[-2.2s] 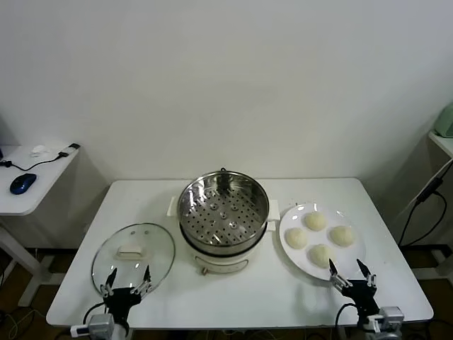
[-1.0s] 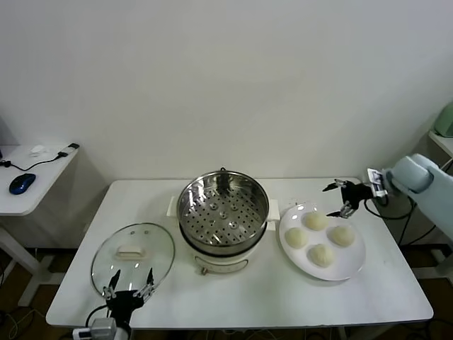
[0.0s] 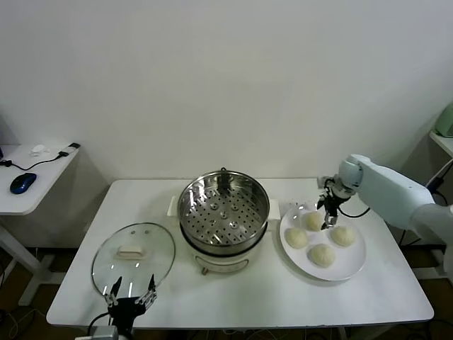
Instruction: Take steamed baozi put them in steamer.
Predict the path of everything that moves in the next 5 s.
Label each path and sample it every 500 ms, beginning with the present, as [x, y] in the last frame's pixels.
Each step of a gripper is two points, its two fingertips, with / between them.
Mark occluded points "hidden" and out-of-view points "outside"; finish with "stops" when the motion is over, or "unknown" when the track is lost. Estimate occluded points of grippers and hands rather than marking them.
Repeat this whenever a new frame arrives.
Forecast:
white baozi: [316, 221] [314, 219] [300, 199] [258, 169] [229, 188] [226, 192] stops
white baozi: [297, 238] [297, 238] [297, 238] [297, 238] [297, 238] [297, 238] [297, 238] [297, 238] [297, 238] [296, 235] [288, 214]
robot's left gripper: [121, 277]/[152, 274] [124, 276]/[155, 274] [125, 277]/[157, 274] [127, 271]/[159, 269] [125, 272]/[157, 270] [127, 270]/[158, 268] [126, 270]/[157, 268] [128, 269]/[160, 267] [126, 270]/[158, 268] stops
robot's right gripper: [320, 210]/[323, 231] [316, 213]/[318, 232] [305, 187]/[310, 205] [243, 164]/[261, 180] [217, 187]/[240, 192] [216, 190]/[237, 194] [212, 185]/[236, 191] [268, 169]/[291, 186] [303, 206]/[312, 230] [300, 224]/[304, 247] [297, 228]/[299, 246]

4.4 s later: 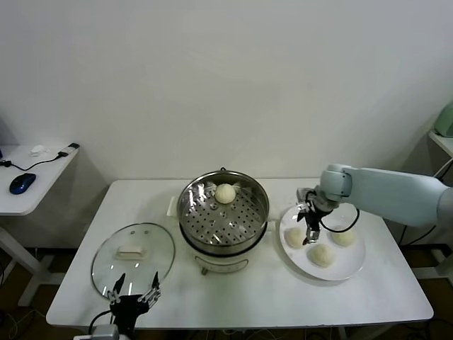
white baozi: [297, 238] [289, 216] [281, 195] [265, 181] [212, 197] [201, 210] stops
robot's left gripper: [125, 274]/[156, 271] [125, 274]/[157, 271] [128, 271]/[160, 269] [128, 266]/[160, 264] [126, 263]/[158, 261] [127, 264]/[159, 261] [128, 264]/[160, 261] [127, 260]/[159, 258] [125, 263]/[158, 261] stops
robot's right gripper: [300, 222]/[305, 246] [297, 227]/[299, 246] [299, 210]/[303, 228] [259, 167]/[264, 186] [212, 187]/[215, 206] [202, 200]/[203, 219] [213, 187]/[217, 211] [300, 196]/[310, 221] [328, 234]/[336, 260] [327, 242]/[332, 268] [320, 245]/[323, 266]

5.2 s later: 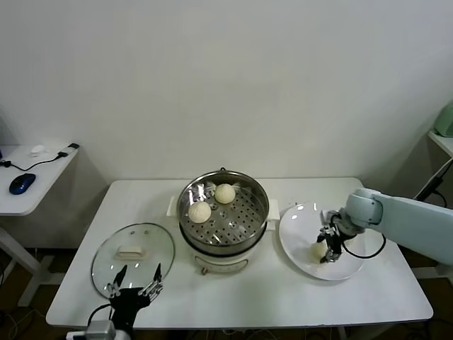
white baozi: [320, 251] [279, 228] [237, 204] [232, 213] [227, 222] [222, 232] stops
white baozi: hidden hidden [343, 236] [343, 236] [343, 236] [343, 236] [343, 236] [343, 236] [341, 235] [331, 218] [289, 195]
robot's right gripper: [319, 244]/[323, 263] [298, 180]/[306, 198] [227, 202]/[249, 211] [215, 230]/[236, 233] [208, 229]/[235, 234] [253, 186]/[278, 200] [334, 190]/[347, 213] [349, 218]/[355, 242] [343, 224]/[347, 246] [339, 222]/[342, 238] [289, 174]/[293, 191]

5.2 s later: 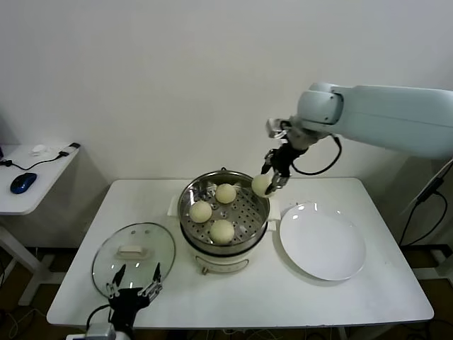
white baozi: [263, 186] [248, 205] [245, 214] stops
robot's left gripper: [126, 265]/[159, 263] [125, 263]/[158, 261] [125, 262]/[158, 260] [123, 263]/[156, 261] [121, 257]/[154, 255] [119, 251]/[152, 250] [106, 252]/[140, 255] [107, 253]/[129, 265] [119, 248]/[131, 261] [125, 236]/[133, 250] [128, 238]/[130, 243]
robot's right gripper: [265, 177]/[269, 195] [250, 197]/[253, 214] [246, 205]/[249, 223] [240, 193]/[243, 217] [257, 137]/[246, 160] [321, 148]/[299, 161] [354, 214]/[329, 219] [351, 241]/[325, 243] [347, 250]/[321, 251] [346, 253]/[319, 254] [343, 253]/[317, 255]

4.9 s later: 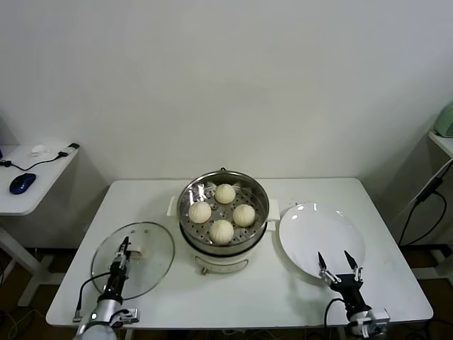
glass lid with white handle: [132, 261] [127, 261] [110, 241] [139, 220] [188, 208] [212, 206] [225, 207] stops
robot's left gripper: [127, 237]/[131, 244] [125, 242]/[126, 243] [100, 221]/[101, 223] [122, 195]/[123, 196] [176, 183]/[177, 185] [217, 177]/[217, 179] [223, 183]/[224, 184] [219, 184]/[219, 185] [219, 180]/[222, 193] [183, 176]/[198, 195] [133, 195]/[163, 205]
robot's right gripper: [344, 253]/[317, 255] [341, 252]/[314, 254] [339, 247]/[312, 249] [342, 252]/[314, 255] [345, 257]/[317, 260] [349, 260]/[321, 263] [353, 262]/[325, 263] [353, 263]/[325, 264] [350, 261]/[322, 263] [350, 259]/[321, 261] [355, 252]/[326, 253]

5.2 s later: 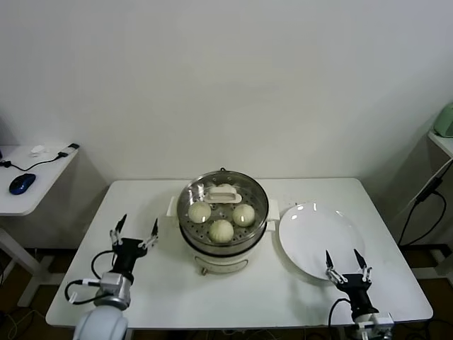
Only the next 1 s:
robot's left gripper: [127, 212]/[157, 217] [117, 235]/[147, 235] [115, 241]/[144, 240]

